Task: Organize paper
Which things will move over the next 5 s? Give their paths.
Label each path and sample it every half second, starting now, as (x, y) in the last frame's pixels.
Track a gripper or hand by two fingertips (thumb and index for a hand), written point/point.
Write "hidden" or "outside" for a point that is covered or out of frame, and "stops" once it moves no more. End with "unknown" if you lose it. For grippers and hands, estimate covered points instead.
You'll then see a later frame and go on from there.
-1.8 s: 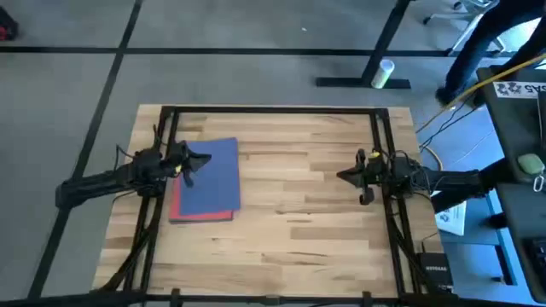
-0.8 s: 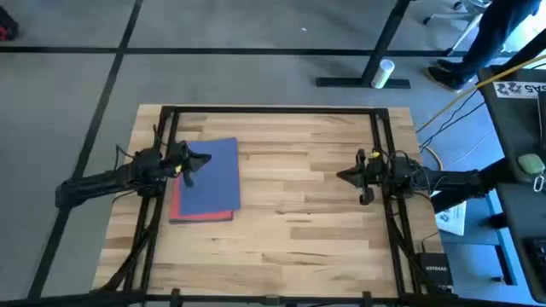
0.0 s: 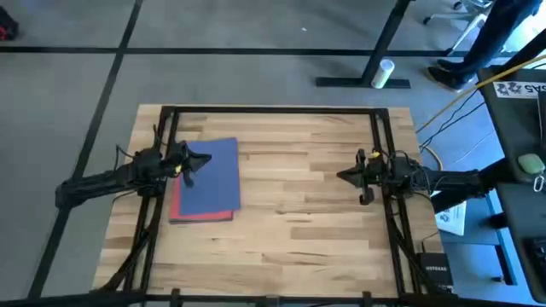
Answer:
left gripper: (212, 155)/(212, 158) (209, 150)/(209, 153) (206, 147)/(206, 150) (220, 149)/(220, 152) (235, 149)/(235, 152) (234, 138)/(231, 140) (233, 131)/(228, 133) (232, 133)/(226, 134) (232, 136)/(224, 135) stops
right gripper: (336, 173)/(336, 176) (336, 173)/(336, 176) (341, 167)/(341, 170) (339, 162)/(339, 165) (335, 160)/(335, 163) (332, 161)/(332, 165) stops
human hand: outside outside outside outside outside outside (257, 50)/(261, 57) (205, 50)/(205, 56) (153, 50)/(149, 55) outside outside

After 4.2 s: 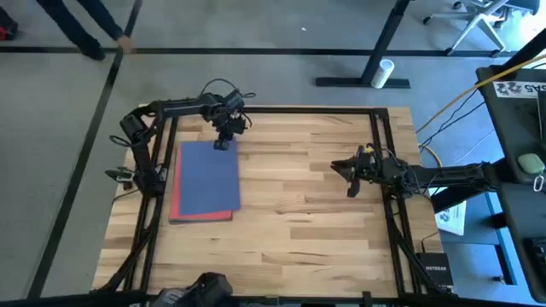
blue paper sheet: (209, 176) (209, 176) (209, 176) (209, 176) (208, 178) (214, 174) (220, 171) stops
left gripper: (232, 136)/(224, 136) (231, 138)/(224, 138) (231, 140)/(225, 140) (230, 142)/(225, 142) (230, 145)/(225, 144) (241, 143)/(237, 142) (254, 142)/(251, 141) (259, 150)/(255, 150) (257, 166)/(254, 167) (243, 180)/(240, 181) (229, 194)/(227, 196)
right gripper: (331, 161)/(330, 167) (331, 161)/(330, 167) (331, 161)/(330, 167) (331, 161)/(330, 167) (331, 162)/(330, 167) (332, 160)/(331, 166) (333, 159)/(331, 165) (334, 153)/(333, 156) (328, 157)/(327, 160) (317, 163)/(317, 166) (306, 169)/(306, 171)

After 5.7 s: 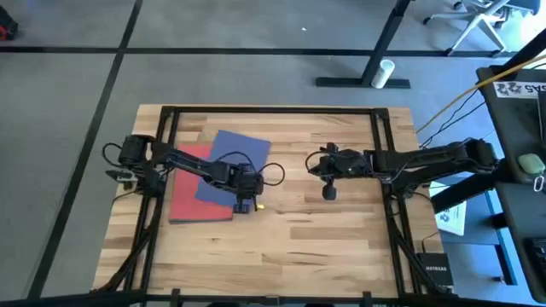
blue paper sheet: (235, 170) (240, 170) (256, 170) (271, 170) (281, 170) (282, 170) (287, 170) (312, 168) (318, 168) stops
left gripper: (242, 194)/(240, 196) (248, 177)/(247, 178) (256, 175)/(255, 177) (264, 173)/(263, 176) (260, 171)/(259, 173) (251, 168)/(250, 171) (258, 168)/(258, 171) (283, 167)/(282, 170) (288, 165)/(288, 168) (284, 167)/(283, 170) (277, 169)/(276, 171)
right gripper: (308, 170)/(308, 172) (308, 170)/(308, 172) (309, 171)/(309, 174) (310, 172)/(310, 175) (311, 173)/(311, 176) (313, 174)/(313, 177) (314, 174)/(314, 177) (314, 174)/(314, 177) (316, 174)/(316, 177) (319, 173)/(320, 176) (325, 173)/(326, 176)

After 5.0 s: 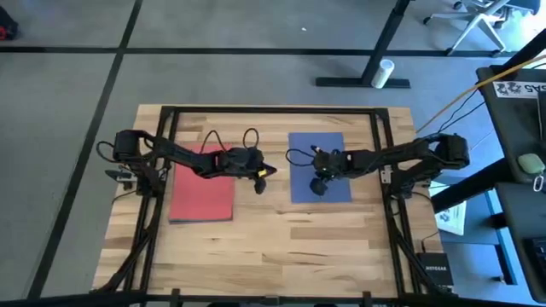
blue paper sheet: (318, 168) (323, 165) (328, 161) (333, 158) (340, 156) (345, 155) stops
right gripper: (325, 173)/(326, 176) (330, 171)/(330, 173) (334, 169)/(335, 171) (339, 166)/(340, 169) (345, 166)/(345, 169) (343, 160)/(344, 162) (339, 150)/(339, 153) (338, 147)/(339, 149) (339, 149)/(340, 151) (342, 152)/(342, 154) (344, 155)/(345, 158)

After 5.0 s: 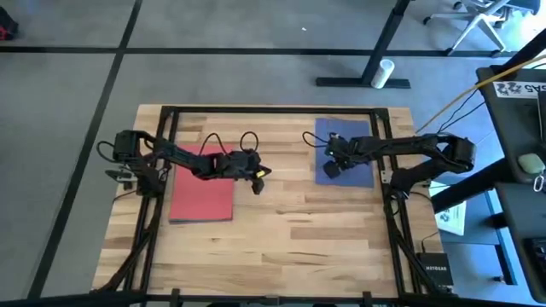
left gripper: (272, 170)/(271, 172) (272, 170)/(271, 172) (272, 170)/(271, 172) (272, 170)/(271, 172) (271, 172)/(270, 174) (269, 176)/(268, 179) (251, 194)/(250, 196) (234, 209)/(233, 213) (227, 212)/(226, 216) (225, 208)/(225, 211) (225, 206)/(225, 210)
right gripper: (344, 155)/(345, 158) (344, 152)/(345, 154) (345, 150)/(346, 153) (346, 150)/(347, 153) (346, 150)/(346, 153) (344, 150)/(344, 153) (319, 159)/(319, 162) (286, 178)/(287, 181) (255, 187)/(255, 190) (238, 196)/(239, 198) (234, 198)/(235, 201)

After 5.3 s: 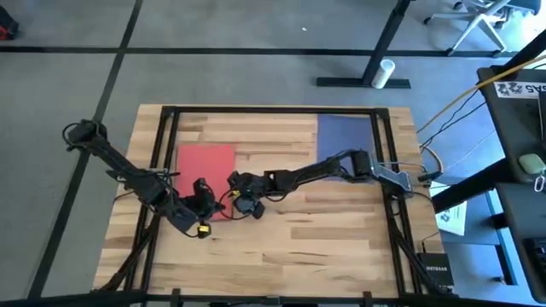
red paper sheet: (203, 182) (202, 181) (201, 180) (201, 180) (201, 180) (201, 180) (202, 187) (204, 200) (204, 215) (205, 225) (205, 225)
dark gray paper stack: (203, 184) (203, 184) (203, 184) (203, 184) (203, 184) (203, 184) (204, 192) (205, 204) (205, 220) (206, 229) (206, 229)
left gripper: (225, 206)/(225, 209) (225, 206)/(225, 209) (225, 206)/(225, 209) (220, 202)/(219, 206) (215, 197)/(214, 200) (212, 188)/(210, 191) (212, 191)/(210, 194) (214, 203)/(212, 206) (214, 218)/(212, 221) (210, 232)/(207, 234) (204, 239)/(201, 240)
right gripper: (232, 200)/(233, 202) (233, 200)/(234, 203) (234, 201)/(235, 204) (248, 190)/(249, 192) (269, 174)/(269, 177) (299, 154)/(299, 157) (314, 148)/(314, 150) (321, 150)/(321, 153) (323, 151)/(323, 154) (325, 152)/(325, 155) (328, 153)/(328, 155)

